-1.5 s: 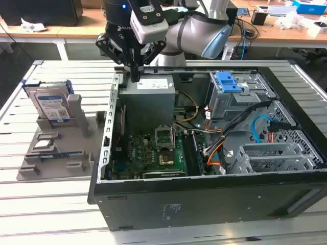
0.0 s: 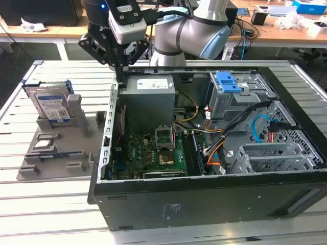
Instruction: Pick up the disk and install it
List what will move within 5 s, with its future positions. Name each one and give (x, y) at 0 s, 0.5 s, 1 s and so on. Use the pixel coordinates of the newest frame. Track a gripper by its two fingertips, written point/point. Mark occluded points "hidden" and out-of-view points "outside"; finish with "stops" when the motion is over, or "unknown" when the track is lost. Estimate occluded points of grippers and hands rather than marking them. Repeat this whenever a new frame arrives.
gripper: (125, 81)/(125, 81) (119, 81)/(118, 81) (109, 81)/(109, 81) (102, 81)/(102, 81) (92, 81)/(91, 81) (86, 81)/(86, 81) (81, 81)/(81, 81) (75, 81)/(74, 81) (69, 81)/(69, 81) (62, 81)/(62, 81) (57, 82)/(56, 82)

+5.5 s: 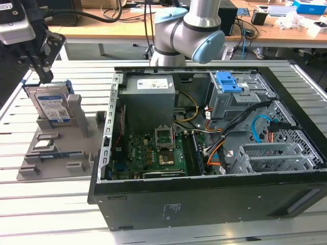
gripper: (51, 82)/(51, 82) (44, 82)/(44, 82) (39, 82)/(38, 82) (32, 82)/(32, 82) (25, 82)/(25, 82) (19, 82)/(18, 82) (10, 82)/(10, 82) (4, 82)/(4, 82) outside outside outside

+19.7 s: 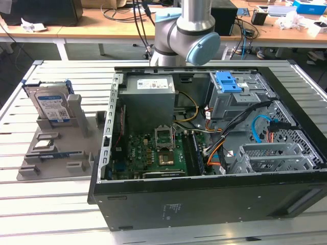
gripper: outside (5, 73)/outside (13, 73)/(1, 86) (19, 72)/(7, 85) (22, 73)/(11, 85) (24, 73)/(13, 86) (26, 74)/(14, 86) (27, 74)/(16, 87) (29, 75)/(18, 87) (30, 76)/(20, 88) (33, 77)/(23, 89)

